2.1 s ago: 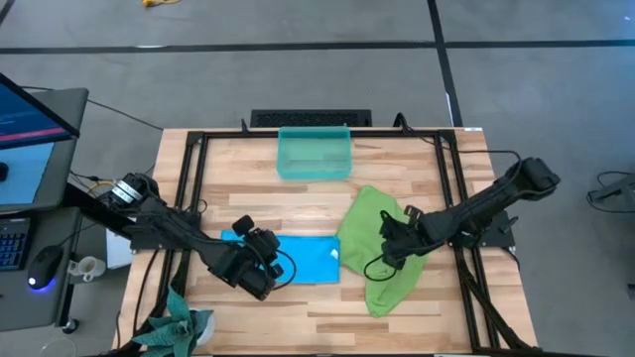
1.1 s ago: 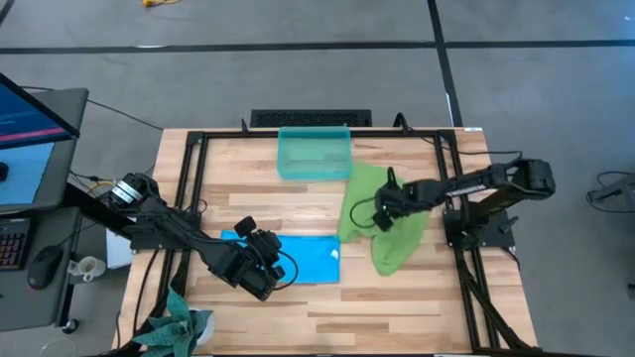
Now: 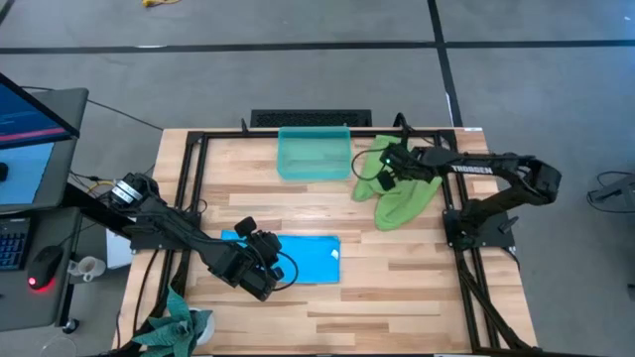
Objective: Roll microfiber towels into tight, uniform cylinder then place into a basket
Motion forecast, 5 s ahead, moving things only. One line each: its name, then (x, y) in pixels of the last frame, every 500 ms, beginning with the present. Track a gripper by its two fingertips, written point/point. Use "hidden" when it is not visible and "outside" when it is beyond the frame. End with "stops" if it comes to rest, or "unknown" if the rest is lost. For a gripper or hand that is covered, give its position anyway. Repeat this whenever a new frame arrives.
robot's left gripper: (275, 237)/(280, 244) (275, 237)/(280, 244) (275, 237)/(280, 244) (275, 237)/(280, 244) (276, 237)/(280, 245) (279, 239)/(284, 247) (287, 250)/(291, 258) (295, 250)/(297, 258) (300, 256)/(302, 265) (300, 253)/(303, 261) (309, 240)/(313, 247)
robot's right gripper: (397, 170)/(398, 169) (391, 210)/(391, 210) (406, 205)/(407, 205) (420, 186)/(421, 186) (399, 202)/(400, 201) (358, 222)/(359, 221) (355, 223)/(356, 221) (355, 223)/(356, 221) (357, 223)/(358, 221) (358, 224)/(359, 223) (359, 238)/(360, 236)

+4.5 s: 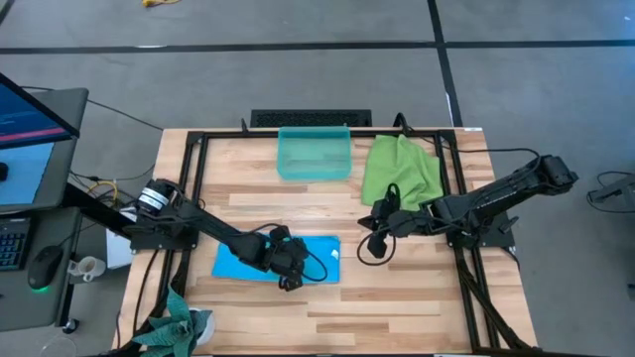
blue microfiber towel: (278, 258) (284, 249) (289, 242) (289, 242) (290, 242) (297, 242) (303, 242) (305, 247) (306, 254) stops
robot's left gripper: (301, 254)/(303, 262) (309, 241)/(312, 248) (314, 231)/(318, 237) (318, 239)/(321, 248) (285, 243)/(290, 251) (283, 244)/(287, 251) (284, 251)/(289, 258) (287, 270)/(291, 277) (298, 282)/(300, 289) (285, 277)/(287, 285) (284, 274)/(286, 282)
robot's right gripper: (358, 224)/(359, 222) (359, 237)/(360, 235) (356, 243)/(357, 241) (351, 249)/(351, 247) (329, 250)/(329, 248) (335, 245)/(335, 244) (350, 238)/(351, 237) (355, 234)/(356, 233) (348, 229)/(349, 228) (325, 259)/(325, 257) (321, 259)/(321, 258)

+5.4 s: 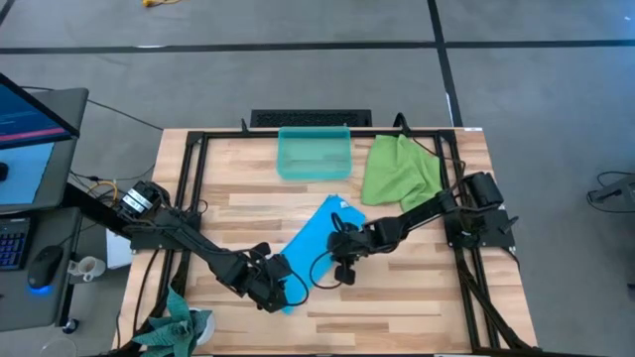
blue microfiber towel: (311, 253) (328, 267) (328, 267) (328, 267) (326, 267) (324, 268) (322, 269) (322, 269) (322, 269) (324, 263) (325, 257)
robot's left gripper: (284, 272)/(287, 280) (286, 271)/(288, 279) (309, 275)/(309, 284) (317, 275)/(317, 283) (316, 277)/(317, 285) (317, 286)/(317, 294) (319, 278)/(320, 286) (323, 273)/(324, 282) (309, 260)/(311, 268) (309, 259)/(311, 268) (306, 269)/(307, 278)
robot's right gripper: (333, 261)/(333, 259) (349, 274)/(349, 272) (365, 256)/(365, 254) (372, 235)/(373, 234) (366, 231)/(367, 230) (337, 220)/(337, 219) (344, 223)/(344, 222) (347, 254)/(347, 252) (343, 256)/(344, 255) (341, 237)/(342, 236) (348, 248)/(348, 246)

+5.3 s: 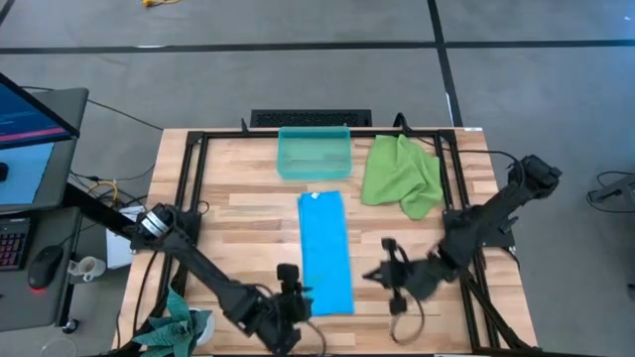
blue microfiber towel: (325, 254) (325, 254) (325, 254) (325, 254) (325, 254) (325, 254) (325, 254) (324, 255) (325, 258) (326, 267) (323, 271)
robot's left gripper: (313, 290)/(313, 300) (311, 320)/(310, 331) (305, 317)/(303, 327) (303, 314)/(301, 323) (306, 314)/(304, 323) (306, 313)/(304, 322) (312, 307)/(310, 316) (312, 309)/(310, 318) (311, 313)/(311, 313) (309, 318)/(309, 318) (304, 320)/(304, 320)
robot's right gripper: (364, 279)/(364, 277) (355, 288)/(355, 286) (358, 311)/(357, 305) (357, 314)/(354, 302) (349, 318)/(345, 303) (347, 317)/(343, 303) (349, 318)/(343, 304) (349, 319)/(344, 306) (348, 313)/(346, 310) (350, 329)/(349, 328) (346, 326)/(346, 326)

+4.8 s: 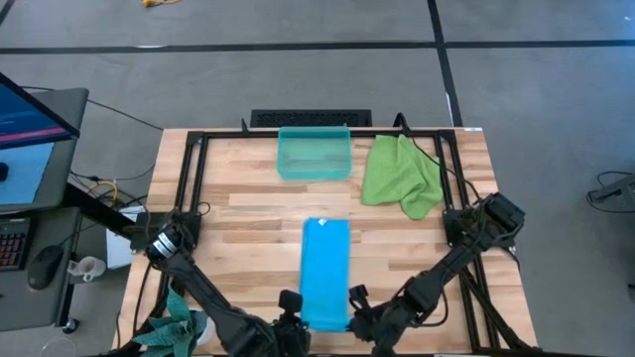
blue microfiber towel: (324, 275) (322, 265) (323, 258) stops
robot's left gripper: (307, 326)/(307, 326) (301, 288)/(301, 288) (304, 252)/(304, 253) (307, 241)/(307, 241) (306, 244)/(307, 244) (305, 242)/(306, 246) (296, 238)/(297, 243) (297, 240)/(299, 245) (308, 246)/(310, 252) (311, 242)/(314, 248) (308, 259)/(311, 265)
robot's right gripper: (349, 332)/(348, 330) (341, 289)/(341, 288) (344, 256)/(344, 255) (345, 241)/(345, 241) (343, 240)/(343, 240) (343, 238)/(343, 237) (340, 238)/(340, 235) (339, 234)/(340, 224) (369, 229)/(371, 222) (352, 235)/(353, 233) (340, 234)/(341, 234)

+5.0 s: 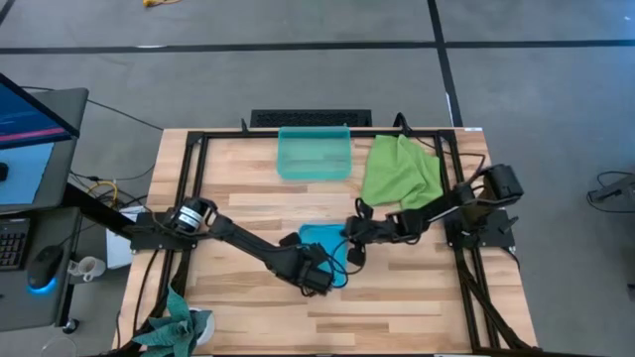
robot's left gripper: (308, 259)/(311, 265) (309, 257)/(312, 262) (302, 233)/(305, 238) (295, 231)/(298, 236) (293, 230)/(296, 235) (290, 250)/(294, 256) (298, 294)/(300, 300) (326, 320)/(326, 320) (325, 303)/(325, 303) (317, 306)/(317, 306) (306, 289)/(306, 289)
robot's right gripper: (340, 234)/(341, 234) (341, 229)/(341, 229) (341, 229)/(341, 229) (341, 229)/(341, 229) (342, 229)/(343, 228) (354, 244)/(354, 243) (362, 285)/(362, 284) (364, 289)/(364, 287) (365, 284)/(365, 281) (359, 282)/(359, 279) (357, 293)/(355, 286)

